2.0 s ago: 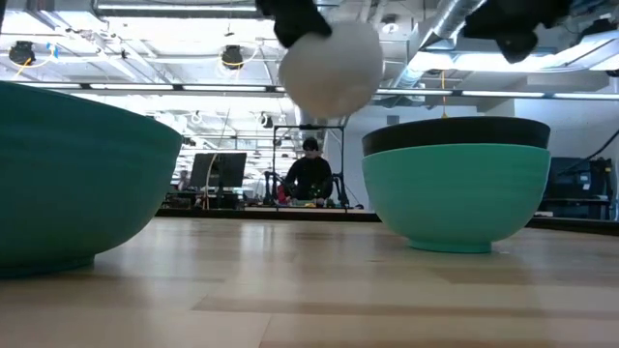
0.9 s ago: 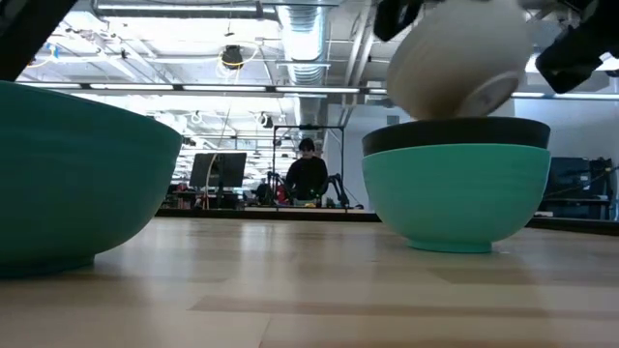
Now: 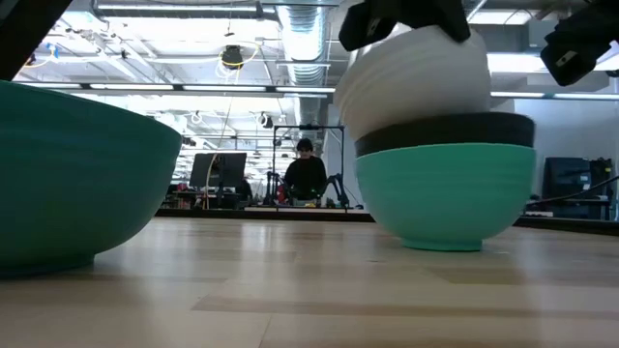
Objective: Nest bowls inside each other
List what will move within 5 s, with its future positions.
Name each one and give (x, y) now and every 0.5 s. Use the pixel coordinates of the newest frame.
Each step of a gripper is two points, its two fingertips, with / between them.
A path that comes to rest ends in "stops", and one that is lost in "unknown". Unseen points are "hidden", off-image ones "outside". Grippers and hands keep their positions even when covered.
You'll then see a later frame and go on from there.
white bowl: (414, 93) (461, 135) (414, 141) (391, 125) (395, 134) (402, 147) stops
mint green bowl: (445, 195) (462, 197) (414, 197) (391, 197) (396, 197) (403, 197) stops
black bowl: (445, 167) (462, 169) (414, 170) (391, 171) (396, 171) (403, 170) stops
robot's left gripper: (459, 40)/(459, 40) (518, 83)/(518, 83) (464, 101)/(464, 101) (439, 85)/(439, 85) (444, 102)/(446, 101) (463, 102)/(473, 95) (467, 71)/(483, 59) (416, 91)/(423, 85) (404, 106)/(409, 101) (405, 132)/(409, 128) (406, 172)/(409, 170)
robot's right gripper: (559, 37)/(549, 47) (558, 35)/(548, 45) (559, 35)/(548, 45) (558, 36)/(548, 46) (558, 36)/(548, 46) (559, 36)/(548, 45) (559, 36)/(548, 46) (538, 51)/(531, 59) (508, 87)/(506, 91) (495, 90)/(494, 93) (489, 71)/(489, 75)

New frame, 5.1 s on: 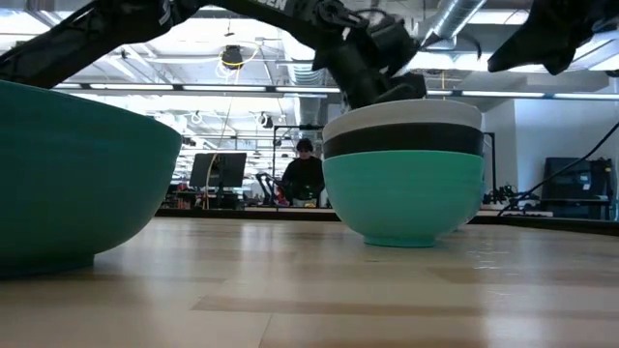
robot's left gripper: (409, 170)/(412, 168) (412, 154)/(413, 154) (410, 173)/(409, 173) (411, 171)/(410, 173) (413, 171)/(411, 172) (409, 173)/(407, 174) (408, 190)/(403, 193) (430, 192)/(429, 192) (413, 171)/(413, 172) (404, 81)/(404, 81) (396, 45)/(396, 45)
robot's right gripper: (488, 70)/(488, 74) (487, 67)/(487, 71) (484, 61)/(484, 66) (483, 60)/(483, 65) (482, 59)/(483, 65) (482, 59)/(483, 65) (481, 57)/(482, 62) (483, 61)/(483, 66) (486, 67)/(486, 71) (513, 49)/(511, 54) (524, 53)/(520, 58)

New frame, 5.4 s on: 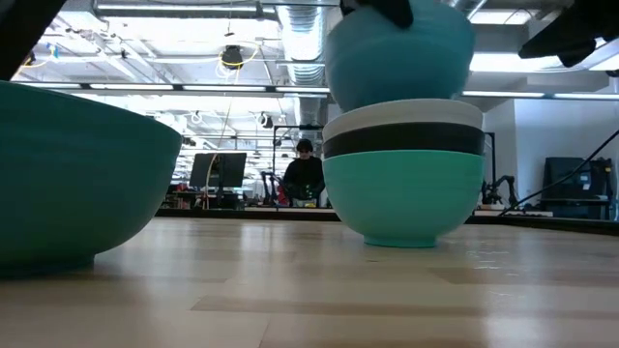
white bowl: (402, 149) (407, 154) (405, 153) (395, 160) stops
light blue bowl: (399, 58) (404, 109) (404, 116) (395, 134) stops
robot's left gripper: (403, 27)/(403, 27) (438, 81)/(438, 81) (434, 86)/(437, 83) (435, 134)/(447, 128) (453, 89)/(468, 79) (366, 11)/outside outside outside outside outside outside
robot's right gripper: (524, 56)/(521, 60) (537, 54)/(531, 58) (542, 50)/(535, 55) (542, 50)/(535, 55) (544, 46)/(537, 52) (613, 23)/(594, 32) outside outside outside outside outside

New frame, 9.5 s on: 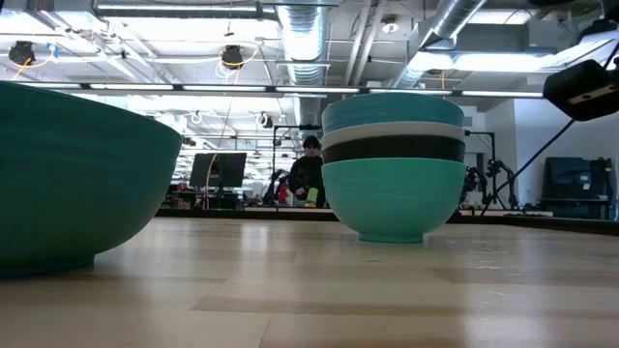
white bowl: (393, 162) (393, 162) (393, 162) (393, 162) (393, 162) (393, 162) (393, 162) (393, 162) (400, 161) (393, 147) (398, 146)
light blue bowl: (393, 138) (393, 138) (393, 138) (393, 138) (393, 138) (393, 138) (393, 138) (393, 138) (402, 136) (391, 120) (397, 118)
black bowl: hidden hidden hidden hidden (549, 19) (433, 35) (403, 75) (401, 104) (408, 115) (392, 107) (390, 108)
robot's right gripper: outside outside outside outside (495, 49)/(495, 49) (411, 63)/(411, 63) (386, 93)/(386, 93) (390, 120)/(390, 120) (396, 129)/(396, 129) (385, 149)/(385, 151) (383, 110)/(382, 116)

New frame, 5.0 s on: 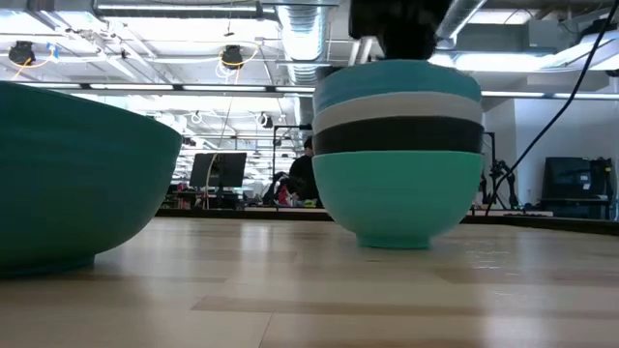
white bowl: (398, 146) (405, 138) (412, 135) (420, 131) (428, 127) (434, 123) (446, 117) (457, 110) (460, 102) stops
mint green bowl: (397, 197) (405, 194) (413, 194) (421, 193) (429, 192) (436, 190) (447, 189) (457, 187) stops
black bowl: (398, 168) (405, 162) (413, 159) (421, 157) (428, 153) (435, 150) (446, 146) (457, 140) (462, 133) stops
light blue bowl: (397, 118) (404, 108) (410, 103) (418, 98) (426, 92) (432, 87) (444, 80) (455, 72) (458, 62) stops
black bowl: (390, 108) (402, 83) (412, 51) (421, 42) (429, 59) (428, 74) (441, 64) (451, 55) hidden hidden hidden
robot's right gripper: (383, 110)/(382, 116) (386, 93)/(383, 100) (387, 93)/(386, 93) (384, 82)/(383, 85) (389, 97)/(386, 102) (387, 89)/(383, 98) (387, 93)/(386, 94) (398, 118)/(397, 119) (396, 81)/(392, 89) outside/(438, 12) outside

